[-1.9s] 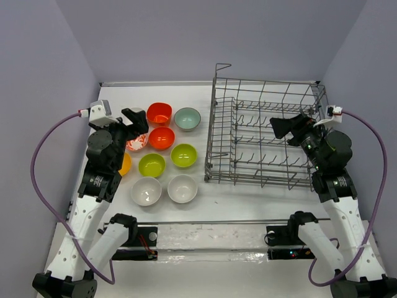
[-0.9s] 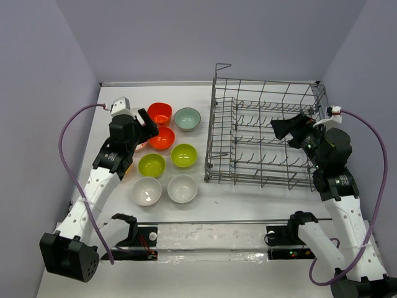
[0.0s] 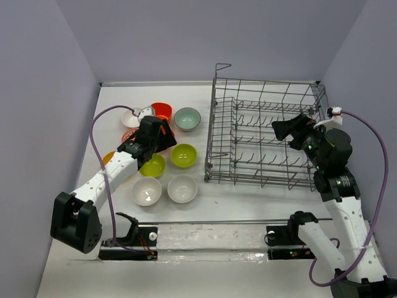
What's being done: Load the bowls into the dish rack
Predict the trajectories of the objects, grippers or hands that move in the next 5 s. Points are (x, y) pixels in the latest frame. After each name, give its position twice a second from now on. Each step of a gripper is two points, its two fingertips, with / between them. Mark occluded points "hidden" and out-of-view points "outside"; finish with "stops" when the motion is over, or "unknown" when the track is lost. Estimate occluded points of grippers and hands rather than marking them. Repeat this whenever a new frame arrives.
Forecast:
white bowl with patterned outside: (182, 189) (182, 189) (182, 189) (182, 189) (182, 189) (183, 189) (184, 189) (184, 189) (183, 175) (182, 145) (187, 120)
robot's left gripper: (157, 145)/(173, 139) (164, 157)/(178, 153) (169, 164)/(183, 160) (165, 177)/(179, 173) (166, 184)/(180, 180) (169, 189)/(178, 186) (170, 191)/(176, 190) (173, 192)/(174, 192) (171, 181)/(172, 181) (166, 148)/(167, 147) (174, 118)/(175, 118)
robot's right gripper: (272, 122)/(287, 128) (272, 122)/(287, 128) (273, 122)/(288, 128) (273, 122)/(289, 128) (274, 123)/(289, 128) (273, 124)/(289, 131) (273, 124)/(289, 131) (273, 125)/(288, 131) (266, 120)/(281, 125) (255, 103)/(270, 107) (214, 104)/(233, 103)

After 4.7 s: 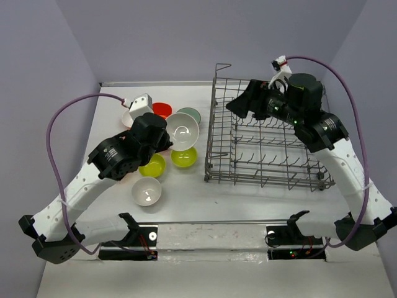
white bowl with patterned outside: (181, 132) (192, 112) (194, 106) (196, 106) (198, 106) (200, 108) (212, 108) (244, 109) hidden (250, 132) (251, 136)
robot's left gripper: (166, 135)/(168, 135) (175, 114)/(177, 114) (179, 109)/(181, 109) (183, 109)/(184, 109) (184, 110)/(186, 110) (183, 109)/(187, 108) (181, 104)/(197, 101) (163, 111)/(180, 106) (151, 135)/(168, 132) (152, 137)/(170, 134) (154, 136)/(172, 134)
robot's right gripper: (229, 103)/(245, 103) (210, 108)/(229, 106) (207, 104)/(225, 103) (205, 103)/(217, 102) (212, 103)/(212, 103) (212, 103)/(213, 103) (224, 102)/(225, 102) (266, 102)/(267, 103) (271, 117)/(272, 117) (268, 126)/(269, 126) (269, 129)/(269, 129)

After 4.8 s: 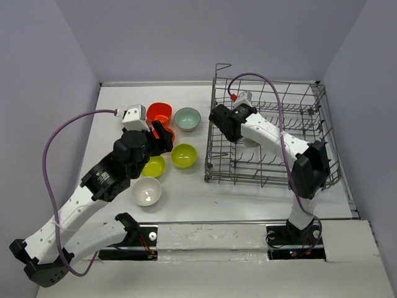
robot's left gripper: (153, 135)/(171, 133) (157, 138)/(175, 136) (159, 138)/(176, 137) (159, 138)/(177, 137) (159, 139)/(177, 138) (163, 140)/(180, 138) (178, 145)/(192, 143) (191, 158)/(204, 157) (196, 161)/(209, 159) (205, 160)/(211, 160) (206, 160)/(212, 159)

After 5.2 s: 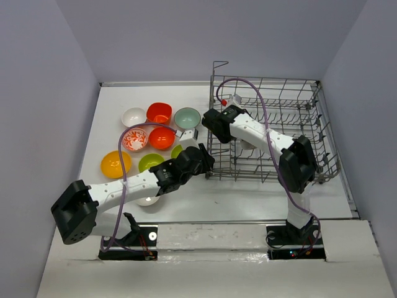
robot's left gripper: (208, 160)/(214, 159) (209, 161)/(215, 160) (211, 164)/(217, 163) (212, 165)/(218, 164) stops
robot's right gripper: (263, 128)/(264, 128) (264, 128)/(264, 128) (266, 130)/(266, 129) (270, 130)/(270, 130) (269, 129)/(270, 129) (268, 128)/(268, 128) (266, 128)/(268, 127) (265, 128)/(267, 127) (266, 129)/(267, 128) (269, 131)/(270, 130) (272, 130)/(273, 130)

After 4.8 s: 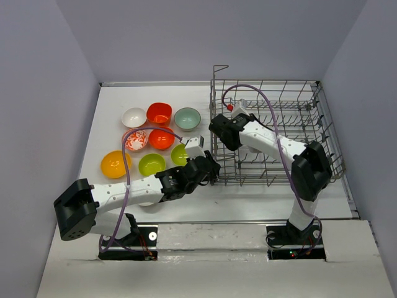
white bowl with patterned outside: (255, 142) (255, 140) (254, 139) (256, 141) (260, 143) (261, 144) (262, 144) (263, 145) (264, 147) (264, 150) (264, 153)
robot's right gripper: (271, 131)/(272, 130) (270, 129)/(271, 128) (269, 127)/(270, 127) (273, 130)/(274, 129) (278, 131)/(278, 131) (279, 132)/(280, 132) (278, 133)/(279, 132) (275, 136)/(279, 133) (266, 138)/(271, 135) (263, 141)/(269, 138) (262, 147)/(268, 145)

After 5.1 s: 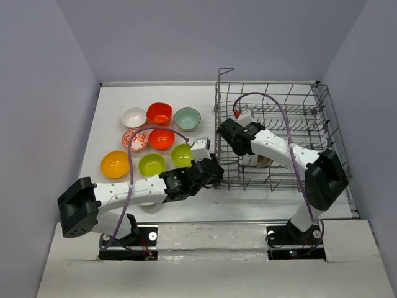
robot's left gripper: (217, 170)/(223, 170) (217, 171)/(223, 171) (218, 171)/(224, 171) (220, 172)/(226, 172) (219, 175)/(230, 176) (210, 164)/(225, 162) (163, 191)/(172, 182) (156, 192)/(164, 182) (131, 153)/(138, 141) (116, 132)/(126, 120) (111, 131)/(121, 119)
robot's right gripper: (260, 148)/(267, 146) (257, 148)/(264, 146) (251, 148)/(260, 147) (251, 139)/(262, 139) (256, 137)/(267, 137) (255, 138)/(268, 137) (253, 136)/(266, 134) (237, 129)/(249, 127) (190, 146)/(200, 142) (159, 189)/(169, 182) (153, 190)/(164, 184)

